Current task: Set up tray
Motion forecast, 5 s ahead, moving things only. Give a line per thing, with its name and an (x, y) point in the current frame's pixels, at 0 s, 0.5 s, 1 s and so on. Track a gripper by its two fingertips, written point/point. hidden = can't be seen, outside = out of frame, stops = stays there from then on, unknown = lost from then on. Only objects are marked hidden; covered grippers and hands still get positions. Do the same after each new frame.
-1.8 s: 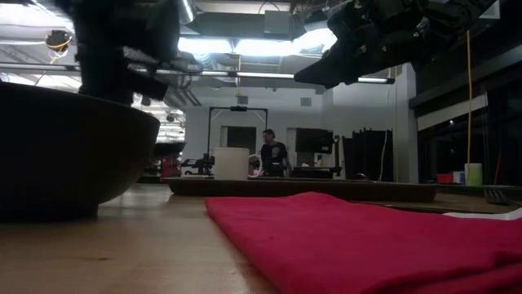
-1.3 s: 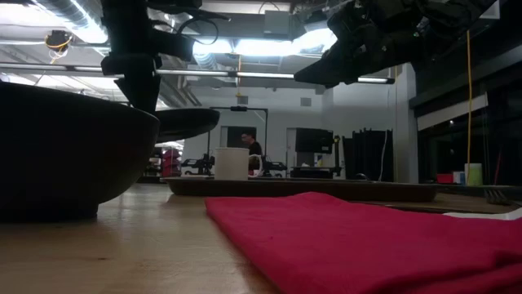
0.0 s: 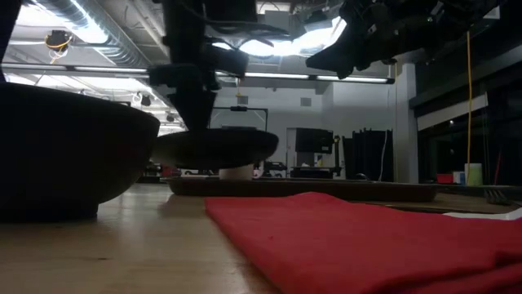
dark plate: (213, 149) (222, 158) (232, 160) (239, 166) (237, 171) (237, 171) (238, 174) (240, 178) stops
robot's left gripper: (200, 141)/(200, 141) (205, 149)/(205, 149) (220, 153)/(220, 153) (218, 167)/(218, 167) (219, 168)/(218, 168) (219, 166)/(216, 168) (217, 164)/(214, 167) (217, 165)/(213, 167) (221, 130)/(218, 130) (211, 100)/(207, 99) (189, 89)/(186, 87)
robot's right gripper: (307, 61)/(307, 62) (311, 71)/(310, 71) stops

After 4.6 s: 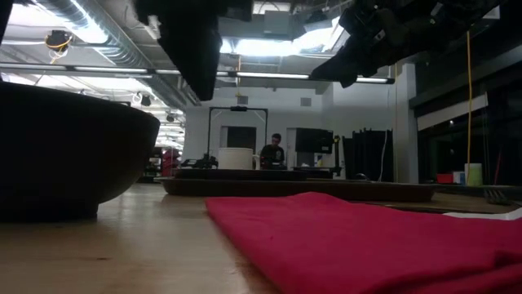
dark bowl: (51, 151) (51, 151) (51, 151) (51, 151) (51, 151) (51, 151) (95, 129) (136, 98) (187, 98) (215, 111) (230, 122)
robot's left gripper: (209, 100)/(204, 100) (185, 88)/(183, 84) (172, 65)/(174, 49) (145, 69)/(153, 52) (106, 129)/(114, 120) (103, 138)/(104, 135) (101, 111)/(101, 111) (121, 70)/(121, 70) (182, 81)/(182, 81) (204, 99)/(204, 99) (219, 111)/(219, 111)
robot's right gripper: (313, 73)/(313, 74) (313, 66)/(312, 67) (318, 64)/(317, 66) (329, 71)/(327, 73) (333, 67)/(331, 68) (333, 67)/(331, 69) (333, 68)/(331, 70) (333, 67)/(331, 68) (319, 80)/(317, 81) (313, 79)/(312, 80) (307, 80)/(306, 81)

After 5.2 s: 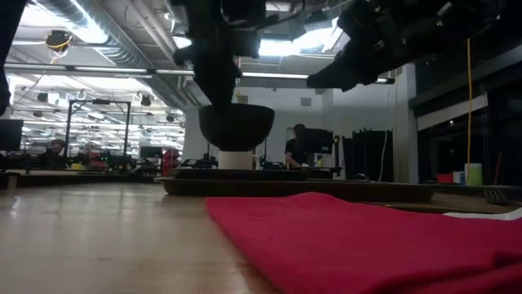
dark bowl: (237, 127) (233, 145) (238, 152) (238, 154) (238, 155) (240, 157) (242, 159) stops
robot's left gripper: (225, 116)/(225, 116) (225, 137)/(225, 137) (232, 144)/(232, 144) (231, 147)/(231, 147) (231, 147)/(231, 147) (232, 147)/(231, 147) (240, 144)/(238, 145) (246, 112)/(243, 111) (224, 91)/(224, 91) (189, 74)/(189, 74) (169, 83)/(169, 83)
robot's right gripper: (308, 82)/(307, 83) (313, 93)/(312, 94) (312, 92)/(312, 93) (311, 91)/(311, 92) (311, 91)/(311, 92) (311, 91)/(311, 92) (312, 91)/(311, 92) (312, 91)/(311, 92) (318, 96)/(317, 97) (324, 88)/(323, 89) (323, 84)/(321, 85)

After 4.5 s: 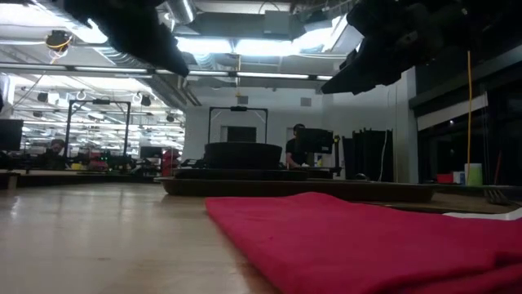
robot's left gripper: (189, 74)/(189, 74) (169, 83)/(169, 83) (170, 77)/(170, 77) (171, 78)/(171, 78) (172, 77)/(172, 77) (169, 74)/(168, 74) stops
robot's right gripper: (324, 88)/(323, 89) (323, 84)/(321, 85) (326, 80)/(325, 80) (347, 35)/(347, 35) outside outside outside outside outside outside outside/(479, 236)

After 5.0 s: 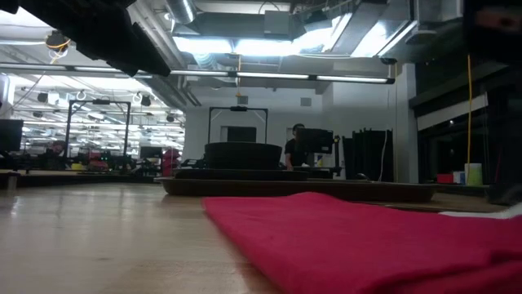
red cloth napkin: (377, 242) (365, 240) (363, 240) (350, 235) (361, 214) (367, 156) (367, 95) (372, 81) (359, 59) (363, 63) (358, 85)
robot's left gripper: (169, 73)/(169, 72) (169, 73)/(169, 73) (166, 72)/(166, 72) (164, 71)/(164, 71) (165, 68)/(165, 68) (162, 63)/(162, 63) stops
robot's right gripper: outside/(479, 236) outside/(462, 265) outside/(479, 292) outside (482, 205)/(475, 202) (458, 137)/(452, 136) (427, 6)/(424, 7) outside outside outside (376, 23)/(375, 23)

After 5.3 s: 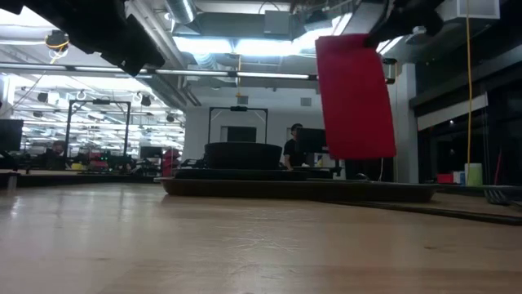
red cloth napkin: (355, 98) (338, 108) (329, 127) (329, 145) (330, 157) (339, 161) (342, 164) (343, 166) (345, 168) (350, 170) (353, 171)
robot's left gripper: (163, 63)/(163, 63) (186, 71)/(186, 71) (187, 94)/(187, 94) (200, 89)/(200, 89) stops
robot's right gripper: (366, 44)/(366, 44) (349, 52)/(348, 52) (339, 83)/(339, 82) (333, 106)/(333, 106) (338, 129)/(337, 128) (349, 135)/(348, 135) (351, 139)/(350, 139) (350, 156)/(349, 156) (358, 159)/(352, 157) (361, 158)/(356, 158) (366, 159)/(360, 159)

